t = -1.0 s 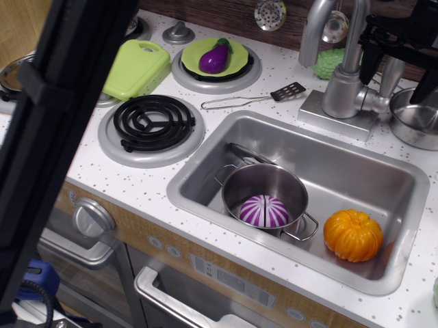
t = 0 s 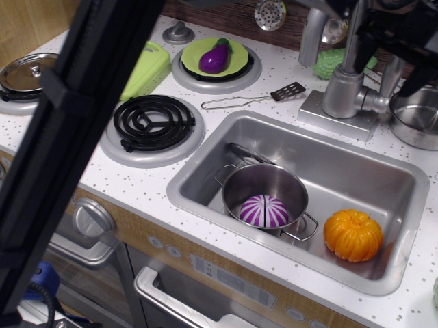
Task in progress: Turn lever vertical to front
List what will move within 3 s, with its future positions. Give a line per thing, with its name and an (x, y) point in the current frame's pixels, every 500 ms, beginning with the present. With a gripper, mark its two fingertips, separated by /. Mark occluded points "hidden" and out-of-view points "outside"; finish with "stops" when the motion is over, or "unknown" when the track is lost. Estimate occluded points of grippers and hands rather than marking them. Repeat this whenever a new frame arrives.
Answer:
silver faucet lever: (387, 85) (387, 83) (387, 83) (386, 88) (378, 104) (374, 110) (374, 111)
black gripper: (357, 72)/(402, 96) (378, 50)/(423, 73) (374, 53)/(415, 75) (380, 71)/(406, 82) (372, 98)/(395, 107) (384, 126)/(396, 130) (376, 113)/(394, 119)

